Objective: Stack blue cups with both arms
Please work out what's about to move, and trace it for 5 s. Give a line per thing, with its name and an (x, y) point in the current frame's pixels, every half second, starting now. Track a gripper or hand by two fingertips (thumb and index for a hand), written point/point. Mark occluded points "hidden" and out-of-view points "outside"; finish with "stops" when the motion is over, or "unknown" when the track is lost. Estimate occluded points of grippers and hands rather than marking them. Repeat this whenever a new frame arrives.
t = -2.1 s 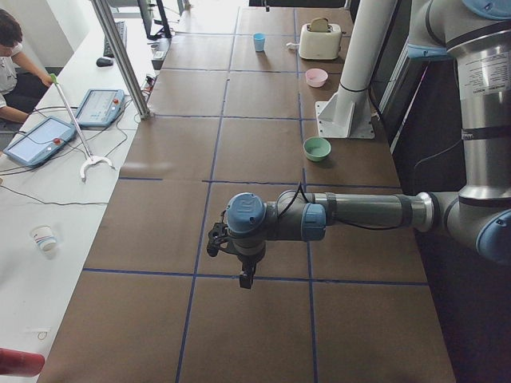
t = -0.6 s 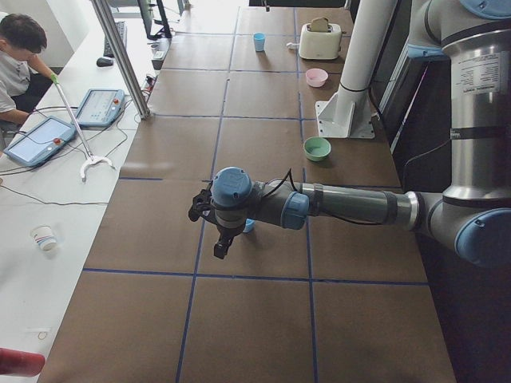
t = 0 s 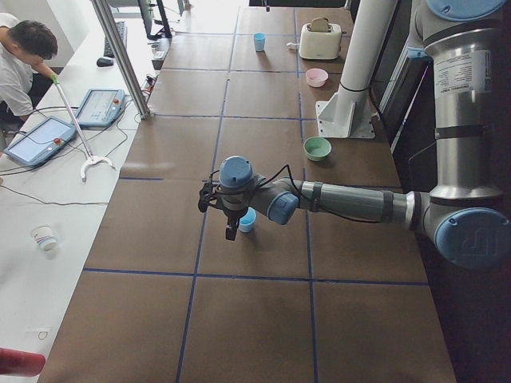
light blue cup: (247, 220) (247, 220) (247, 220) (247, 220) (243, 204) (236, 155) (239, 120) (243, 110) (245, 110) stops
hand on the left: outside outside outside (34, 111)/(31, 117) (33, 112)/(30, 118) (33, 113)/(30, 118) (38, 104)/(35, 111) (41, 99)/(38, 105) (43, 95)/(39, 102) (44, 92)/(40, 99) (45, 91)/(41, 98)
robot's left gripper: (233, 237)/(238, 213) (236, 239)/(239, 217) (242, 241)/(245, 220) (245, 236)/(246, 227) (243, 212)/(244, 211) (233, 164)/(233, 163) (243, 122)/(243, 121) (247, 114)/(247, 113) (250, 117)/(250, 112) (241, 129)/(242, 114) (222, 172)/(231, 155)
robot's right gripper: (267, 11)/(264, 6) (267, 11)/(264, 6) (267, 11)/(264, 6) (267, 11)/(264, 6) (267, 11)/(264, 6) (267, 10)/(264, 6) (267, 10)/(263, 5) (267, 10)/(263, 6) (266, 10)/(263, 6) (262, 9)/(258, 4) (257, 9)/(254, 3)

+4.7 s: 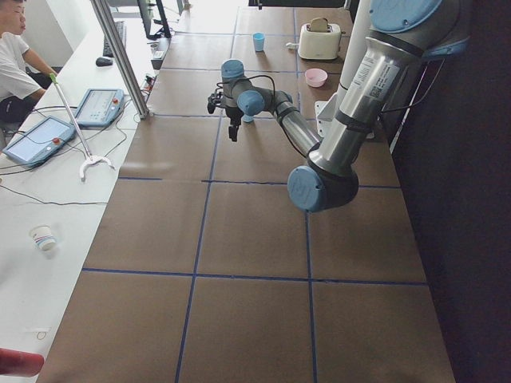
light blue cup: (259, 42) (259, 42) (259, 42) (259, 42) (259, 42) (259, 42) (257, 43) (251, 48) (243, 67) (245, 84) (247, 98)
hand on the left: (45, 91)/(41, 98) (45, 91)/(41, 98) (46, 91)/(42, 98) (46, 91)/(42, 98) (46, 91)/(42, 98) (46, 91)/(42, 98) (45, 92)/(41, 99) (42, 97)/(37, 105) stops
robot's left gripper: (235, 141)/(239, 126) (214, 203)/(226, 183) (237, 282)/(245, 254) (252, 294)/(258, 264) stops
robot's right gripper: (260, 9)/(257, 4) (256, 9)/(253, 4) (255, 10)/(253, 5) (256, 19)/(255, 12) (256, 31)/(255, 24) (259, 37)/(258, 30) (259, 39)/(259, 34) (251, 43)/(251, 43) (244, 62)/(244, 62) (248, 85)/(249, 85) (250, 93)/(251, 92)

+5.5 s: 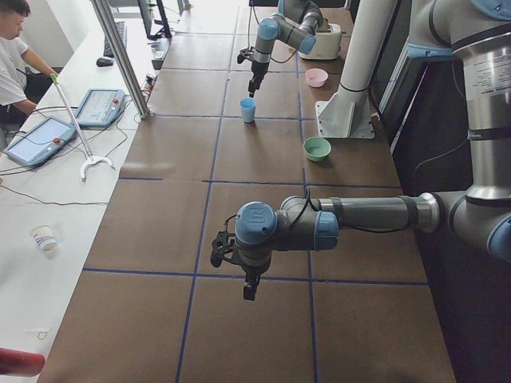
hand on the left: (38, 106)/(34, 112) outside outside outside outside (22, 128)/(18, 133) (20, 131)/(16, 137) (17, 135)/(13, 141) (16, 136)/(12, 141) (26, 122)/(24, 128) (40, 103)/(41, 110)
robot's left gripper: (252, 293)/(258, 263) (248, 292)/(254, 262) (245, 283)/(251, 254) (245, 280)/(252, 251) (251, 282)/(257, 253) stops
robot's right gripper: (251, 97)/(256, 90) (240, 77)/(244, 67) (236, 40)/(236, 31) (255, 9)/(251, 3) (269, 3)/outside stops

